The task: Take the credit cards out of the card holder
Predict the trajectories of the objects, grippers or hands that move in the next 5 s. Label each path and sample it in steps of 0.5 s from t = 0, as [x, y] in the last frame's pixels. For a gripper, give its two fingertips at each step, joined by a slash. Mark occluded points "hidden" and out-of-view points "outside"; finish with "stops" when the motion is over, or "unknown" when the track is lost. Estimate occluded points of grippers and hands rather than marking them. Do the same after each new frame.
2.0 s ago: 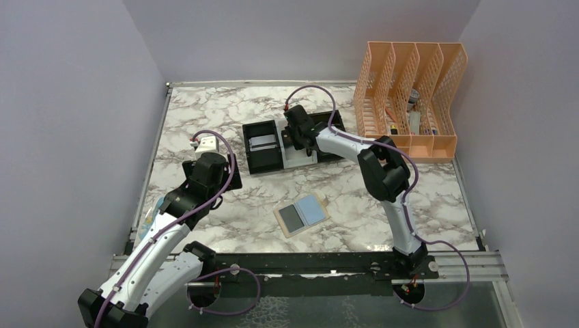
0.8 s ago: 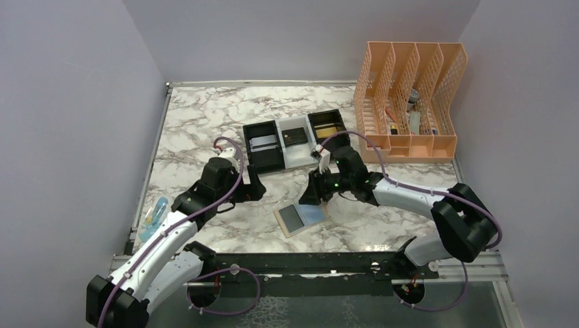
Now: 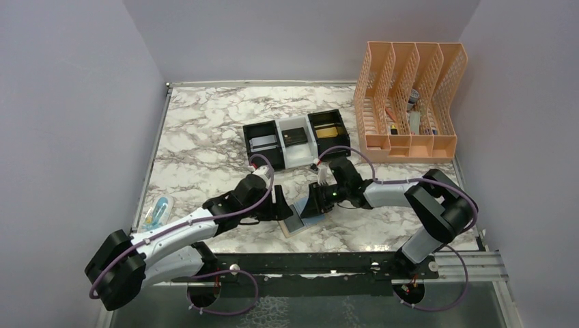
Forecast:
robot's left gripper: [278, 212]/[292, 212] [282, 215]/[291, 215] [287, 216]/[292, 215] [281, 219]/[288, 219] [283, 219]/[287, 219] [285, 218]/[287, 218] [287, 217]/[289, 217] stops

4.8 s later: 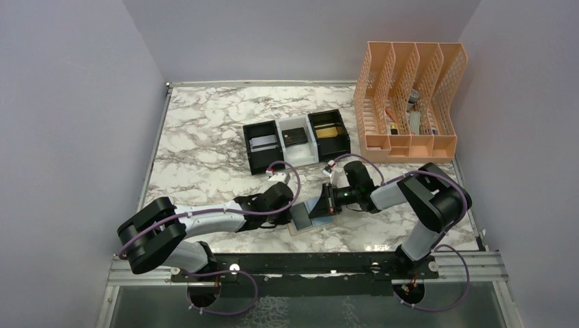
black credit card: [300, 217] [302, 216] [304, 215] [306, 215] [306, 215] [307, 215] [308, 214] [308, 214] [311, 211] [314, 203] [316, 193]
robot's left gripper: [290, 217]/[291, 217] [289, 217]/[291, 217] [286, 217]/[290, 217] [294, 217]/[296, 217] [298, 216]/[299, 216] [298, 216]/[298, 217] [298, 216]/[299, 217] [298, 217]/[298, 217] [296, 218]/[296, 218] [283, 216]/[294, 219] [261, 187]/[288, 193]
robot's right gripper: [309, 215]/[310, 215] [314, 214]/[314, 214] [314, 214]/[315, 214] [314, 214]/[315, 214] [312, 213]/[313, 214] [312, 209]/[313, 210] [310, 210]/[311, 211] [306, 212]/[307, 212] [310, 210]/[311, 210] [315, 198]/[316, 198] [317, 194]/[317, 194]

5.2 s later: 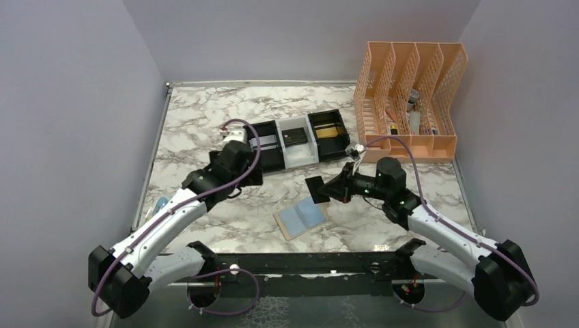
black credit card: [317, 189] [288, 177] hidden hidden hidden hidden hidden hidden hidden hidden hidden
robot's left gripper: [231, 174]/[260, 174] [202, 174]/[231, 168] [197, 174]/[226, 167] [192, 174]/[221, 165] [192, 174]/[221, 165] [192, 174]/[221, 165] [192, 174]/[221, 165] [182, 175]/[211, 164] stops
robot's right gripper: [319, 189]/[319, 188] [289, 176]/[290, 175] [272, 152]/[272, 151] [261, 149]/[261, 148] [260, 142]/[261, 141] [259, 140]/[259, 139] [260, 139]/[260, 137] [261, 141]/[261, 139] [260, 144]/[260, 134] [260, 150]/[260, 136] [254, 142]/[256, 127]

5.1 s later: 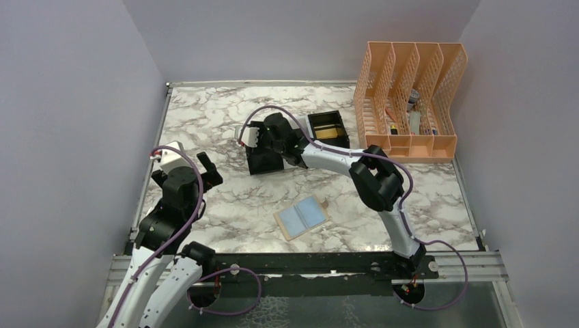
robot's left gripper: [184, 175]/[213, 164] [192, 175]/[221, 166] [204, 175]/[231, 169] [204, 173]/[231, 167] [204, 173]/[230, 167] [204, 173]/[230, 167] [221, 174]/[245, 166] [230, 172]/[250, 161] [225, 171]/[244, 158] stops
robot's right gripper: [255, 143]/[257, 128] [254, 146]/[258, 132] [255, 147]/[258, 135] [256, 150]/[258, 139] [257, 145]/[258, 139] [258, 141]/[259, 139] [257, 147]/[260, 135] [258, 143]/[259, 140] [257, 149]/[258, 148] [257, 149]/[262, 132] [259, 150]/[263, 131]

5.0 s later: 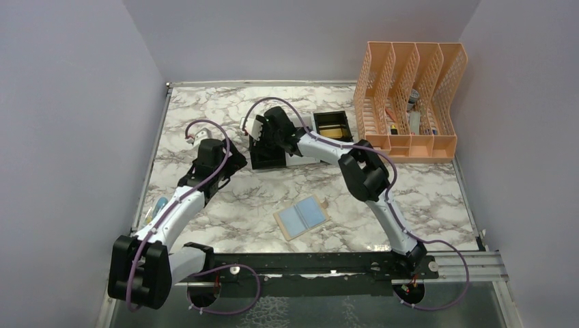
black and white three-compartment tray: [301, 140] [301, 140] [301, 140] [301, 140] [300, 140] [300, 140] [301, 140] [306, 140] [309, 146] [311, 154] [304, 170]
robot's right gripper: [259, 150]/[263, 131] [260, 149]/[263, 135] [261, 148]/[263, 140] [259, 151]/[264, 132] [256, 152]/[261, 134] [258, 155]/[260, 146] [260, 158]/[263, 148] [261, 148]/[271, 135] [263, 150]/[276, 137] [264, 171]/[274, 157] [256, 190]/[264, 175]

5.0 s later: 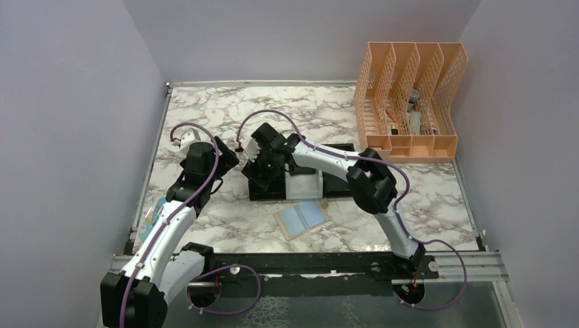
robot's left gripper: [213, 167]/[233, 153] [213, 167]/[234, 153] [212, 171]/[233, 158] [205, 169]/[226, 154] [198, 169]/[218, 153] stops
robot's right gripper: [256, 189]/[264, 174] [262, 179]/[265, 158] [262, 182]/[262, 162] [261, 182]/[262, 161] [259, 179]/[260, 162] [258, 175]/[259, 169] [259, 174]/[260, 170] [265, 179]/[269, 163] [265, 173]/[269, 161] [264, 173]/[266, 169] [268, 179]/[273, 165]

